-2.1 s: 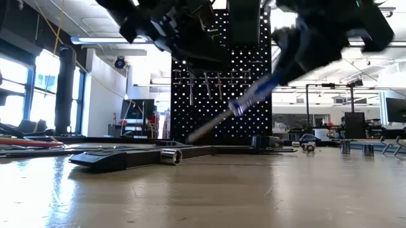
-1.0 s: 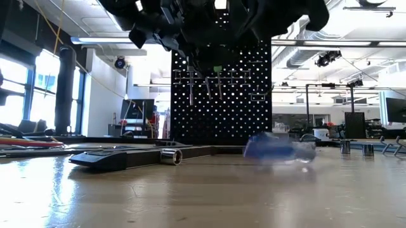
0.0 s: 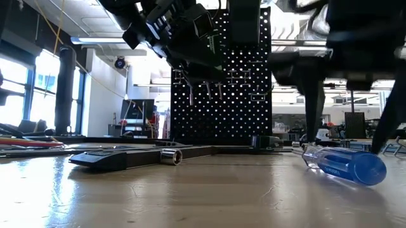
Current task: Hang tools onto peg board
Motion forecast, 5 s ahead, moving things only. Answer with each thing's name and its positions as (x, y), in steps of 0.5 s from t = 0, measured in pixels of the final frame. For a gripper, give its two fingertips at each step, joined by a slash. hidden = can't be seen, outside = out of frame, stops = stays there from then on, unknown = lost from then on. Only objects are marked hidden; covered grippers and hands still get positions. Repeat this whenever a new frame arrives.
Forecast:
blue-handled screwdriver: (341, 163) (299, 158) (287, 144) (270, 75) (259, 46) (249, 26) (239, 6) (237, 2) (236, 2) (234, 3) (197, 6)
robot's left gripper: (223, 78)/(217, 63) (223, 77)/(217, 63) (224, 78)/(218, 64) (226, 62)/(220, 51) outside outside outside outside outside outside outside
robot's right gripper: (369, 155)/(312, 143) (321, 182)/(309, 178) (300, 155)/(292, 152) (272, 88)/(267, 86) (242, 3)/(241, 5) outside outside outside outside outside outside/(223, 5)

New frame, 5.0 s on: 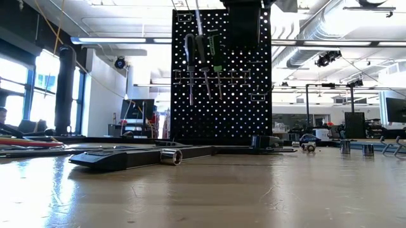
blue-handled screwdriver: (197, 6) (164, 10) (167, 26) (170, 37) (173, 50) (175, 58) (176, 63) stops
robot's left gripper: outside outside (164, 5)/(165, 3) (169, 18)/(170, 16) (172, 30)/(174, 28) (178, 44)/(179, 43) (178, 48)/(181, 45) (176, 50)/(179, 45) (161, 42)/(164, 36) (153, 45)/(152, 38) (139, 55)/(131, 46)
robot's right gripper: outside/(223, 5) (224, 13)/(227, 17) (223, 12)/(227, 17) (224, 13)/(227, 18) (225, 13)/(227, 18) (225, 13)/(227, 18) (225, 14)/(228, 19) (227, 18)/(229, 22) (237, 38)/(239, 38) (271, 71)/(270, 70) (292, 71)/(289, 71)

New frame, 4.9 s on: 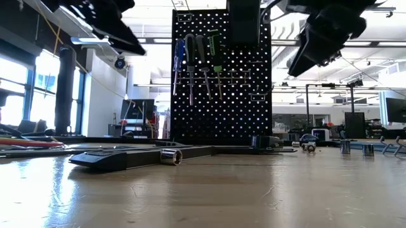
silver combination wrench: (95, 149) (95, 149) (95, 149) (95, 149) (98, 150) (120, 125) (142, 100) (151, 86) (152, 79) (167, 90) (170, 94)
robot's left gripper: (144, 52)/(137, 43) (125, 71)/(114, 62) (107, 112)/(105, 109) (84, 148)/(88, 151) (93, 152)/(93, 152) (127, 124)/(127, 124) (149, 100)/(149, 99) (158, 86)/(157, 85) (161, 77)/(161, 76) (167, 74)/(167, 73) (163, 61)/(163, 61)
robot's right gripper: (293, 75)/(290, 74) (297, 82)/(292, 81) (281, 96)/(277, 96) (269, 91)/(265, 90) (266, 87)/(262, 87) (248, 59)/(244, 63) (204, 77)/(200, 65) (177, 92)/(174, 75) (174, 90)/(173, 85) (177, 90)/(177, 90) (180, 95)/(180, 95)

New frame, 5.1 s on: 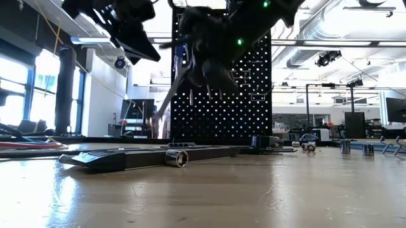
silver combination wrench: (170, 94) (172, 44) (181, 10) (185, 12) (186, 15) (186, 45) (180, 128) (179, 146) stops
robot's left gripper: (159, 59)/(159, 59) (144, 49)/(143, 48) (141, 38)/(141, 34) (146, 26)/(144, 20) (162, 25)/(158, 9) (181, 16)/outside (188, 36)/(186, 18) (165, 100)/(164, 97) (176, 130)/(171, 133) (178, 147)/(172, 150) (176, 154)/(176, 155)
robot's right gripper: (179, 89)/(179, 89) (180, 40)/(180, 40) (193, 10)/(193, 10) (196, 11)/(196, 11) (195, 2)/(195, 2) (190, 10)/(190, 10) (193, 29)/(193, 29) (204, 70)/(204, 70) (212, 82)/(212, 82) (223, 107)/(222, 104) (224, 109)/(223, 106)

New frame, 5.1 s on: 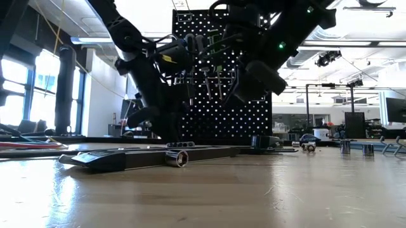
silver combination wrench: (179, 146) (185, 108) (183, 59) (180, 37) (176, 15) (174, 7) (173, 8) (174, 10) (177, 14) (180, 18) (184, 22)
robot's left gripper: (177, 151)/(176, 151) (185, 107)/(184, 107) (186, 57)/(186, 57) (181, 21)/(181, 21) (179, 10)/(179, 10) (173, 0)/(173, 0) (174, 3)/(174, 3) (172, 10)/(172, 10) (179, 18)/(179, 18) (178, 24)/(179, 22) (166, 39)/(168, 34)
robot's right gripper: (225, 109)/(225, 106) (228, 94)/(228, 90) (233, 59)/(233, 57) (235, 55)/(236, 54) (236, 56)/(236, 55) (236, 56)/(236, 55) (236, 56)/(237, 55) (236, 57)/(237, 55) (236, 57)/(237, 55) (238, 58)/(239, 57) (252, 73)/(251, 72)

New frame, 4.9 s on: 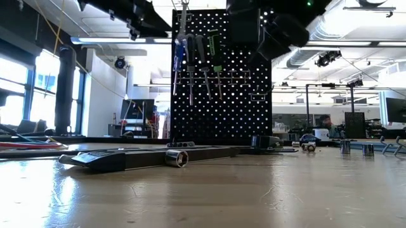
robot's left gripper: (168, 36)/(171, 31) (160, 62)/(159, 56) (146, 94)/(146, 89) (141, 101)/(141, 96) (137, 98)/(134, 93) (117, 110)/(111, 105) (72, 133)/(63, 130) (67, 136)/(58, 135) (62, 157)/(53, 159) (66, 158)/(63, 159) (109, 150)/(107, 151)
robot's right gripper: (248, 68)/(248, 67) (255, 102)/(254, 102) (244, 94)/(242, 93) (232, 89)/(229, 89) (213, 93)/(211, 95) (176, 104)/(174, 104) (167, 108)/(165, 109) (170, 113)/(167, 114) (172, 118)/(170, 118) (173, 120)/(171, 121) (175, 123)/(173, 124)

